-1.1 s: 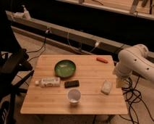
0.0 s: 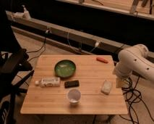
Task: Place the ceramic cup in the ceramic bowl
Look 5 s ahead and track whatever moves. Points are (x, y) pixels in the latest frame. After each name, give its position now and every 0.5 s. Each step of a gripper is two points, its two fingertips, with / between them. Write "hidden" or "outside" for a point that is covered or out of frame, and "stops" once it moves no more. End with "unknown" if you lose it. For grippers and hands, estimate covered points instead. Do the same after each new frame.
robot gripper: (113, 73)/(118, 88) (113, 74)/(118, 87) (114, 76)/(118, 87) (114, 77)/(118, 86) (114, 78)/(117, 86) (113, 80)/(116, 88) (110, 80)/(114, 89) (103, 75)/(108, 89) (96, 70)/(103, 89) (94, 71)/(101, 90) (91, 72)/(98, 91)

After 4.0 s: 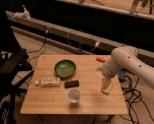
robot gripper: (96, 70)/(103, 89) (94, 71)/(101, 90) (91, 72)/(98, 91) (88, 73)/(95, 92) (85, 74)/(92, 93) (82, 75)/(90, 94) (79, 76)/(87, 95) (76, 77)/(84, 96) (73, 78)/(81, 96) (70, 79)/(79, 97) (67, 81)/(76, 98)

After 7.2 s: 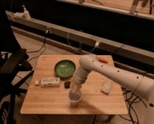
white ceramic cup: (75, 97) (74, 94) (73, 89) (72, 82) (71, 74) (69, 67) (69, 63) (68, 63) (67, 63) (67, 63) (66, 63)
robot gripper: (72, 91)/(74, 93) (71, 89)/(73, 90) (70, 84)/(72, 86) (69, 76)/(71, 78) (68, 69)/(70, 70) (67, 61)/(69, 63) (66, 57)/(68, 58) (66, 57)/(67, 59) (65, 57)/(67, 59) stops

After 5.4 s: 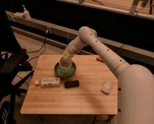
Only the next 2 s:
white ceramic cup: (66, 63) (64, 65) (65, 65) (64, 66) (64, 66)
robot gripper: (64, 58)/(66, 60) (62, 59)/(64, 61) (63, 60)/(65, 61) (63, 60)/(65, 62) (62, 60)/(65, 63)

